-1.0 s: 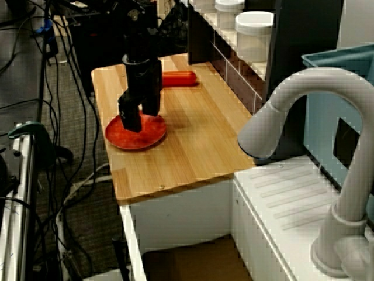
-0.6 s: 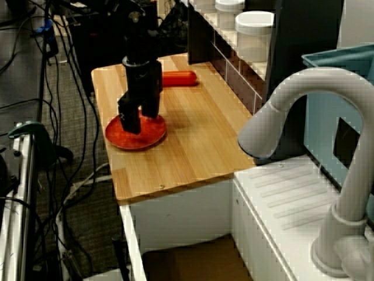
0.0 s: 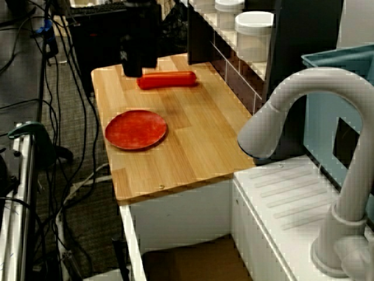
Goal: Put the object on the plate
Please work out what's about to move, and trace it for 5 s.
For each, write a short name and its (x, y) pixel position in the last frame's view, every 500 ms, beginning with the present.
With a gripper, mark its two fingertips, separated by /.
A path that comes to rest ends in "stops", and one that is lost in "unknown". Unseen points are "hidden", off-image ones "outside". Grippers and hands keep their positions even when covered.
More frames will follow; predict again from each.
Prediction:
red sausage: (167, 80) (167, 80) (167, 80) (167, 80) (167, 83) (156, 83) (148, 82) (141, 81) (138, 90) (132, 103) (130, 117)
black robot gripper: (133, 76)/(150, 67) (146, 68)/(148, 60) (156, 77)/(155, 68) (157, 88)/(155, 77) (158, 91)/(157, 81) (145, 90)/(147, 79) (136, 90)/(141, 78) (126, 89)/(135, 77) (123, 98)/(133, 85) (118, 111)/(128, 98) (116, 127)/(128, 113)

